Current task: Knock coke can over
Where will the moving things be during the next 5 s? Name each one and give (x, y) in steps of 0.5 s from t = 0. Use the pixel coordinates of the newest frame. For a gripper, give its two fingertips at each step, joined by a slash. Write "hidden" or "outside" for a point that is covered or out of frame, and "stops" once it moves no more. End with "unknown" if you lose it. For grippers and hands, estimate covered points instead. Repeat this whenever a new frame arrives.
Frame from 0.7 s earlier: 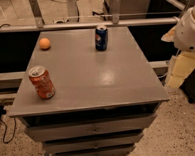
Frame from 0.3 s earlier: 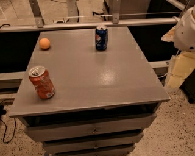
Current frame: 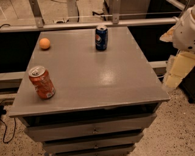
red coke can: (42, 83) (42, 83) (42, 83) (42, 83) (42, 83) (42, 83) (42, 83) (42, 82) (42, 82) (52, 74) (64, 64)
robot gripper: (166, 89)/(161, 39) (130, 95)/(130, 48) (99, 98)/(103, 53) (78, 99)/(85, 54) (74, 100)/(83, 55) (57, 101)/(67, 59) (44, 103)/(56, 63) (36, 101)/(48, 68) (35, 94)/(43, 75) (48, 84)/(54, 67) (60, 74)/(66, 58)

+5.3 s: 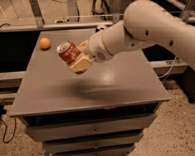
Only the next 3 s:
red coke can: (72, 58) (77, 61) (78, 67) (76, 70) (73, 71) (66, 78) (63, 79)
robot gripper: (69, 68)/(74, 52) (76, 72)/(79, 56) (79, 78)/(80, 61) (76, 80)/(78, 64) (74, 82)/(76, 66) (75, 87)/(77, 53) (78, 87)/(79, 46)

